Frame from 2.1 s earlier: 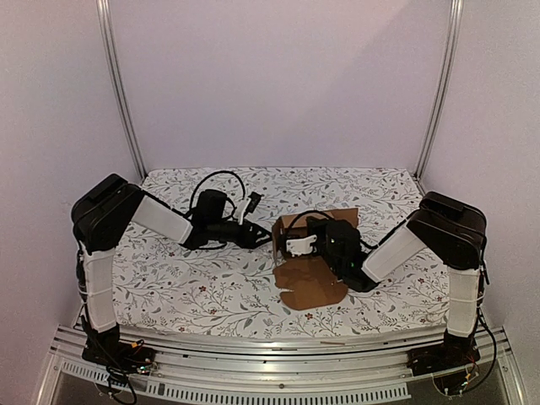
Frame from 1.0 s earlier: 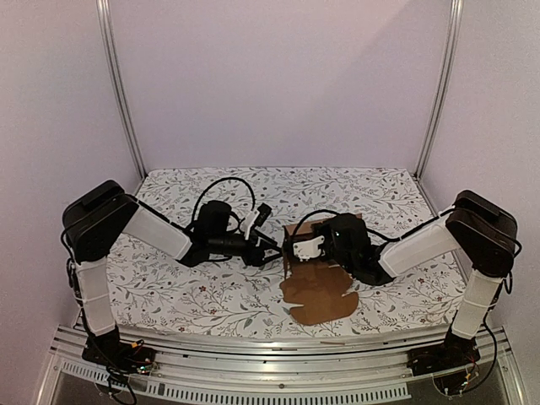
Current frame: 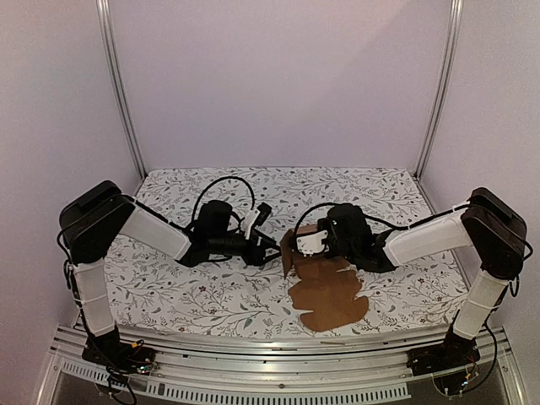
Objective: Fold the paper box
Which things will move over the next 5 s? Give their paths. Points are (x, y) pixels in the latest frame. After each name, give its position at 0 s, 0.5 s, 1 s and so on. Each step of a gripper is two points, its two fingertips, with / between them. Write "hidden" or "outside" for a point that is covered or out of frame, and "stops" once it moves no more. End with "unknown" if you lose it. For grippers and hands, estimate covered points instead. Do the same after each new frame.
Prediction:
brown cardboard box: (326, 272) (329, 273) (332, 268) (334, 281) (329, 280) (329, 279) (329, 280) (327, 280) (327, 282) (324, 272) (313, 241)
robot's left gripper: (276, 244)/(284, 253) (284, 242)/(294, 251) (282, 241)/(293, 248) (276, 239)/(288, 243) (275, 234)/(285, 232) (281, 241)/(284, 240) (280, 242)/(280, 242) (279, 244)/(279, 244) (280, 245)/(280, 245) (275, 243)/(281, 242) (243, 226)/(256, 226)
robot's right gripper: (321, 224)/(321, 224) (326, 225)/(326, 223) (332, 216)/(332, 213) (335, 233)/(335, 233) (336, 230)/(336, 230) (337, 231)/(337, 229) (347, 231)/(347, 225) (347, 231)/(348, 226) (345, 228)/(346, 225) (347, 227)/(347, 227) (335, 196)/(335, 196)

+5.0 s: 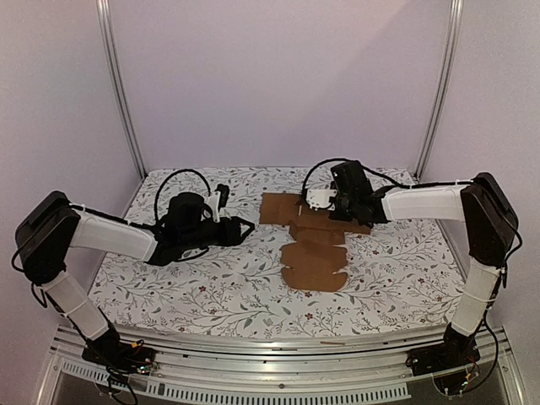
brown cardboard box: (312, 238) (307, 255) (312, 267) (319, 268) (319, 269) (319, 270) (321, 271) (324, 273) (329, 274) stops
robot's left gripper: (240, 226)/(253, 226) (225, 232)/(239, 230) (250, 250)/(261, 252) (278, 254)/(288, 261) (244, 237)/(255, 246) (252, 241)/(263, 247) (275, 255)/(283, 267) (280, 256)/(288, 270) (289, 252)/(297, 266) (290, 250)/(299, 263) (292, 248)/(301, 261)
robot's right gripper: (334, 196)/(334, 196) (317, 216)/(317, 215) (319, 232)/(319, 232) (326, 237)/(326, 236) (326, 236)/(326, 236) (325, 237)/(325, 236) (324, 237)/(324, 237) (326, 237)/(326, 237) (330, 238)/(331, 238) stops

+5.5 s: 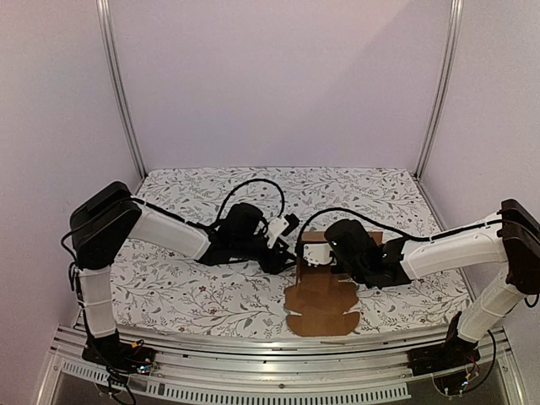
brown cardboard box: (327, 279) (326, 283) (325, 286) (325, 295) (327, 302) (316, 275) (306, 254) (305, 258) (304, 262) stops
robot's left gripper: (288, 249)/(298, 262) (287, 242)/(298, 255) (282, 246)/(292, 259) (302, 255)/(315, 270) (294, 257)/(308, 271) (276, 242)/(291, 253) (258, 225)/(272, 234) (226, 229)/(242, 234) (219, 233)/(236, 235) (211, 218)/(229, 218) (243, 244)/(255, 250)
robot's right gripper: (332, 239)/(332, 239) (333, 241)/(333, 241) (334, 242)/(334, 242) (337, 246)/(337, 246) (337, 250)/(337, 250) (332, 222)/(332, 222) (314, 212)/(314, 212) (311, 225)/(311, 224) stops

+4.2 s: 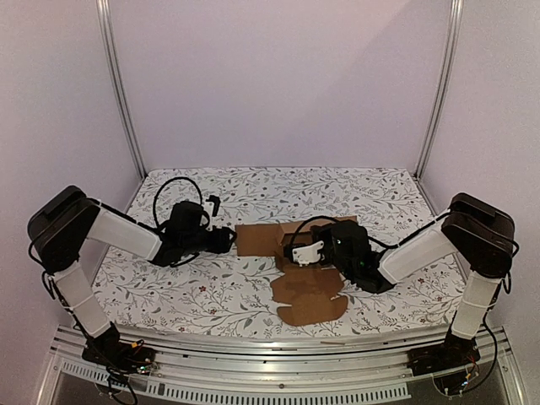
brown cardboard box: (304, 264) (306, 262) (310, 263) (316, 266) (320, 267) (318, 268) (319, 271) (313, 271) stops
robot's left gripper: (218, 233)/(235, 235) (226, 226)/(241, 227) (253, 245)/(264, 253) (269, 240)/(280, 252) (276, 246)/(285, 261) (267, 239)/(280, 252) (265, 234)/(279, 245) (276, 234)/(288, 242) (260, 235)/(274, 241) (271, 250)/(271, 250) (268, 241)/(268, 241)
robot's right gripper: (313, 227)/(313, 226) (311, 223)/(311, 223) (312, 224)/(312, 224) (312, 225)/(312, 225) (314, 227)/(314, 227) (314, 227)/(314, 226) (318, 232)/(317, 231) (319, 239)/(318, 236) (319, 237)/(319, 235) (319, 237)/(317, 229) (332, 235)/(327, 208)

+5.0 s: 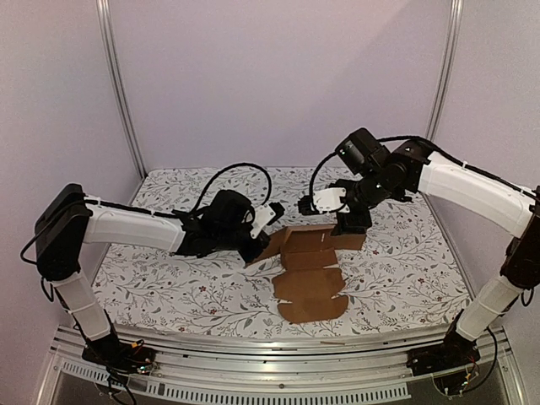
brown cardboard box: (310, 270) (313, 269) (314, 269) (314, 268) (316, 269) (320, 271) (321, 271) (321, 269) (321, 265) (316, 263) (309, 262)
robot's left gripper: (268, 240)/(268, 240) (270, 240)/(270, 240) (269, 235)/(276, 242) (225, 214)/(238, 221) (253, 232)/(262, 239) (276, 252)/(283, 264) (289, 249)/(296, 263) (295, 244)/(303, 259) (299, 236)/(307, 250) (300, 234)/(305, 240) (301, 229)/(306, 233)
robot's right gripper: (333, 234)/(329, 207) (318, 239)/(320, 224) (320, 237)/(322, 228) (319, 237)/(322, 229) (319, 236)/(322, 228) (320, 237)/(324, 229) (321, 239)/(325, 231) (321, 238)/(325, 232) (317, 228)/(321, 224) (315, 226)/(318, 224) (313, 222)/(316, 222)

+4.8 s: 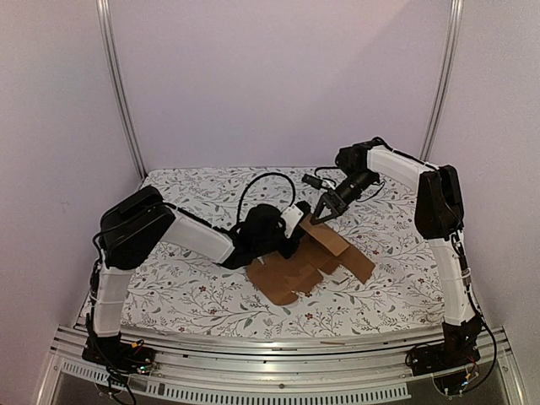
brown cardboard box: (309, 260) (310, 265) (310, 268) (306, 270) (303, 268) (304, 268) (305, 268) (304, 268) (304, 270) (304, 275) (307, 275)
robot's left gripper: (300, 229)/(304, 233) (300, 232)/(301, 232) (289, 234)/(292, 235) (288, 233)/(294, 236) (291, 232)/(295, 234) (291, 233)/(293, 234) (289, 232)/(295, 235) (264, 221)/(286, 235) (281, 185)/(300, 194) (289, 219)/(303, 227) (262, 236)/(277, 242)
robot's right gripper: (313, 222)/(316, 222) (311, 222)/(315, 224) (308, 220)/(311, 227) (310, 226)/(314, 232) (312, 230)/(316, 235) (310, 230)/(314, 236) (311, 228)/(315, 235) (326, 214)/(332, 221) (357, 231)/(365, 231) (359, 254)/(364, 250) (335, 227)/(339, 223)

